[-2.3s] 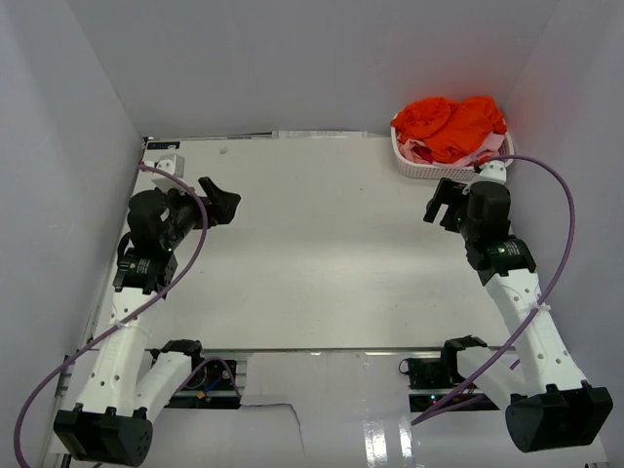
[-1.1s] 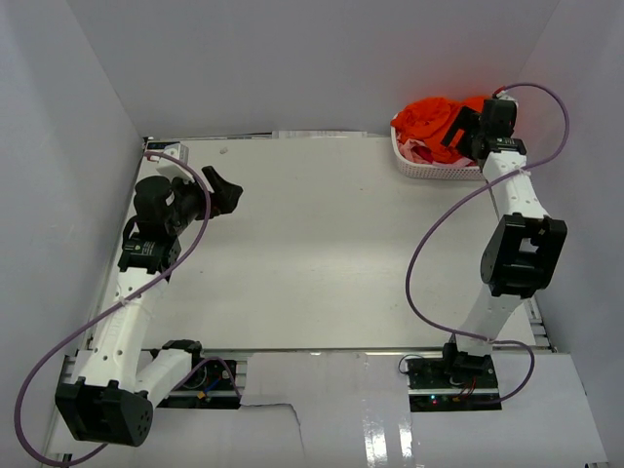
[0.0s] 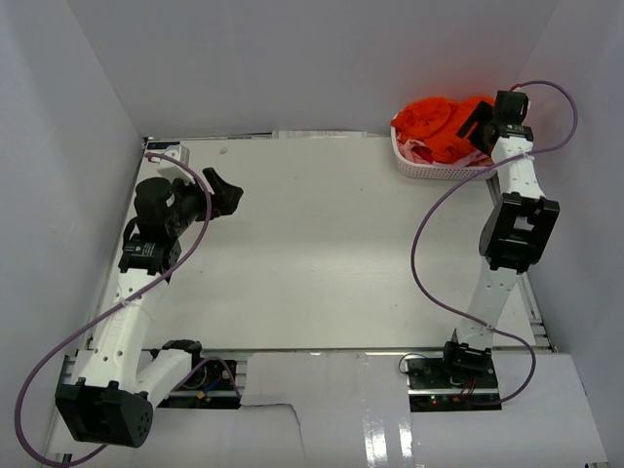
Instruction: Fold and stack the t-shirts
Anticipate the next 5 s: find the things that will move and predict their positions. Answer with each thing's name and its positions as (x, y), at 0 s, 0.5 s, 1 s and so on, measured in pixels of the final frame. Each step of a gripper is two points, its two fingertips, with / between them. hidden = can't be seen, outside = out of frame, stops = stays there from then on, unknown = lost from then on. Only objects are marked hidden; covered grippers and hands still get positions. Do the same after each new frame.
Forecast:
orange t-shirt: (449, 126) (449, 126) (449, 126) (448, 126) (444, 127) (349, 185) (310, 218) (326, 240) (354, 241) (375, 240) (396, 239)
robot's left gripper: (213, 193)/(241, 189) (213, 194)/(241, 190) (213, 194)/(241, 190) (213, 194)/(241, 190) (210, 195)/(238, 190) (158, 207)/(187, 187) (153, 210)/(180, 189) (150, 210)/(178, 188) (157, 208)/(185, 188) stops
robot's right gripper: (461, 136)/(482, 150) (459, 144)/(464, 147) (453, 133)/(468, 142) (458, 137)/(458, 137) (373, 134)/(373, 134) (314, 143)/(314, 143) (316, 122)/(316, 122) (339, 116)/(339, 116) (371, 148)/(371, 148) (413, 151)/(413, 151) (495, 143)/(495, 143)

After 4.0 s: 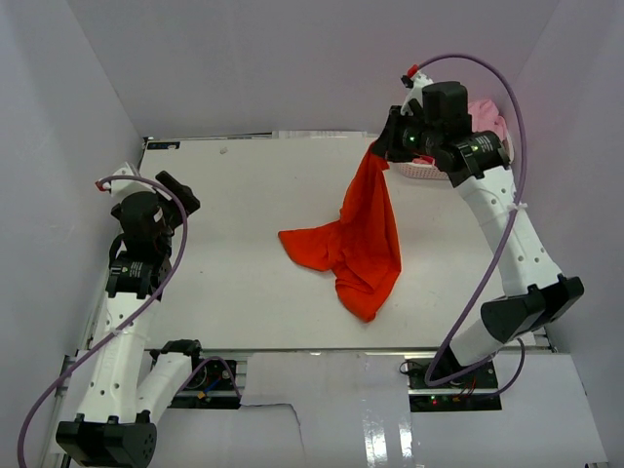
orange t-shirt: (357, 241) (377, 240) (397, 239) (404, 239) (341, 246) (282, 257) (281, 262) stops
robot's left gripper: (157, 208)/(186, 188) (155, 210)/(183, 189) (157, 210)/(185, 189) (154, 211)/(182, 190) (146, 214)/(174, 191) (146, 215)/(173, 191) (160, 208)/(189, 188) (218, 195)/(243, 189) (224, 191)/(250, 188) stops
robot's right gripper: (371, 150)/(371, 150) (425, 148)/(425, 148) (494, 144)/(494, 144) (342, 190)/(342, 190) (303, 121)/(303, 121) (345, 160)/(345, 160) (386, 212)/(386, 212) (360, 192)/(360, 192) (361, 191)/(380, 189) (350, 220)/(365, 210) (360, 233)/(372, 222)

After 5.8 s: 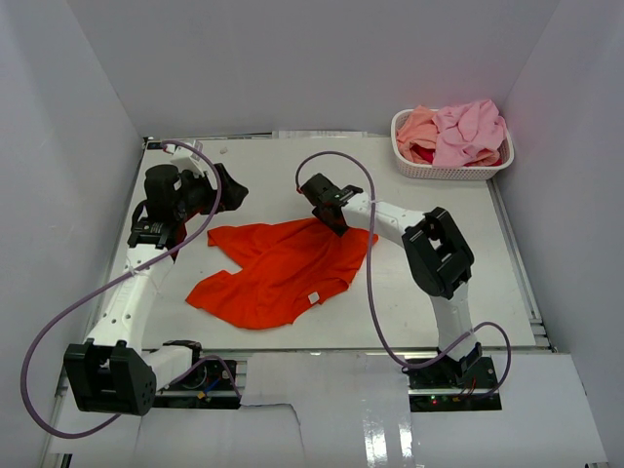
orange t-shirt: (283, 265) (283, 265) (283, 265) (283, 262) (295, 269) (312, 279) (328, 289) (352, 263) (379, 225) (332, 252) (288, 302)
robot's left gripper: (220, 192)/(246, 189) (219, 193)/(245, 190) (218, 194)/(245, 191) (208, 195)/(237, 189) (206, 195)/(234, 188) (243, 176)/(264, 173) (218, 162)/(243, 158) (204, 165)/(228, 156) (187, 178)/(211, 162) (151, 197)/(168, 173) (155, 198)/(173, 176)
robot's right gripper: (347, 226)/(357, 215) (346, 227)/(354, 217) (348, 223)/(349, 223) (317, 201)/(317, 201) (310, 225)/(310, 225) (392, 227)/(392, 227) (387, 150)/(387, 150) (477, 106)/(477, 106) (343, 141)/(343, 141) (273, 124)/(273, 124) (369, 142)/(369, 142)

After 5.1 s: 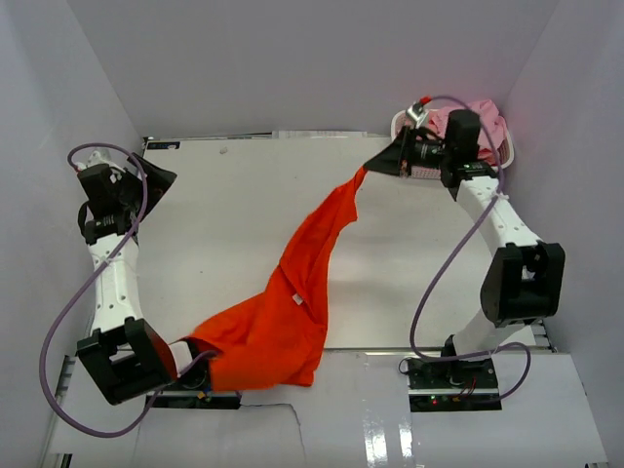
orange t-shirt: (283, 307) (286, 317) (289, 304) (291, 297) (291, 297) (291, 297) (291, 295) (296, 261) (297, 247) stops
robot's left gripper: (155, 197)/(173, 174) (214, 201)/(234, 192) (295, 240)/(319, 251) (288, 251)/(316, 263) (290, 245)/(313, 251) (296, 245)/(311, 249) (299, 248)/(299, 248) (298, 156)/(298, 156) (283, 130)/(283, 130) (268, 145)/(274, 145) (259, 145)/(285, 147)
robot's right gripper: (362, 165)/(362, 165) (361, 193)/(361, 193) (360, 163)/(360, 163) (363, 169)/(363, 169) (366, 165)/(366, 165) (366, 166)/(366, 166) (365, 167)/(365, 167) (369, 179)/(369, 179) (372, 186)/(372, 186) (361, 169)/(361, 169) (357, 162)/(357, 162)

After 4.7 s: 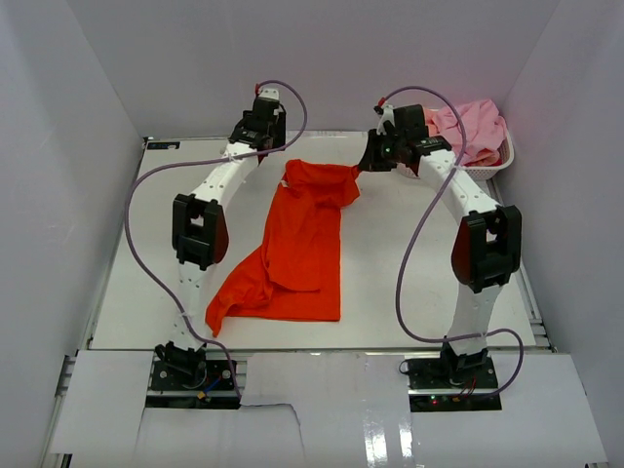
orange t-shirt: (295, 248) (295, 248) (295, 248) (295, 248) (295, 248) (295, 248) (295, 248) (296, 248) (300, 245) (313, 219) (325, 194)
robot's left gripper: (255, 140)/(277, 141) (298, 172)/(324, 179) (302, 252)/(323, 262) (306, 301)/(327, 312) (319, 314)/(339, 325) (329, 314)/(347, 324) (324, 308)/(338, 315) (330, 314)/(330, 314) (341, 304)/(341, 304) (284, 203)/(284, 203) (253, 183)/(253, 183)
robot's right gripper: (359, 168)/(359, 168) (355, 162)/(355, 162) (358, 168)/(358, 168) (361, 172)/(361, 172) (361, 172)/(361, 172) (361, 173)/(361, 173) (361, 173)/(361, 173) (361, 173)/(361, 173) (363, 172)/(363, 172) (379, 158)/(379, 158) (416, 106)/(416, 106)

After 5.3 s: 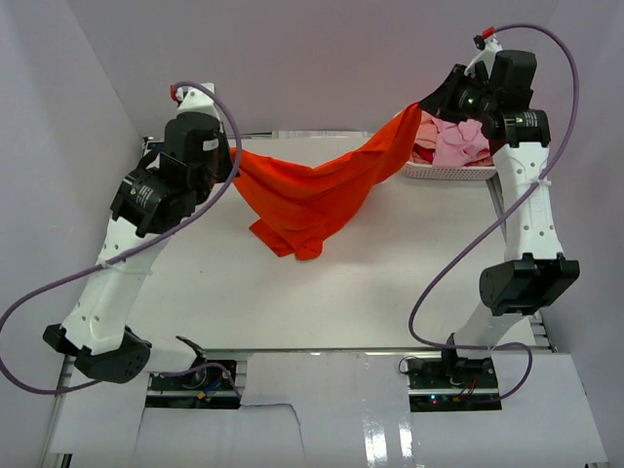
orange t-shirt: (321, 187) (325, 181) (337, 204) (349, 250) (340, 295) (311, 320) (312, 313) (313, 305) (307, 294) (302, 282) (301, 263)
robot's left gripper: (227, 155)/(227, 155) (210, 141)/(210, 141) (192, 95)/(192, 95) (176, 152)/(176, 152) (140, 209)/(140, 209) (173, 255)/(173, 255) (188, 271)/(188, 271) (205, 242)/(205, 242) (223, 224)/(223, 224) (229, 201)/(229, 201) (214, 190)/(214, 190)
robot's right gripper: (421, 104)/(421, 104) (436, 129)/(436, 129) (445, 109)/(445, 109) (487, 156)/(487, 156) (483, 227)/(483, 227) (447, 230)/(447, 230) (426, 232)/(426, 232) (408, 211)/(408, 211) (364, 179)/(364, 179) (352, 177)/(352, 177) (372, 158)/(372, 158)

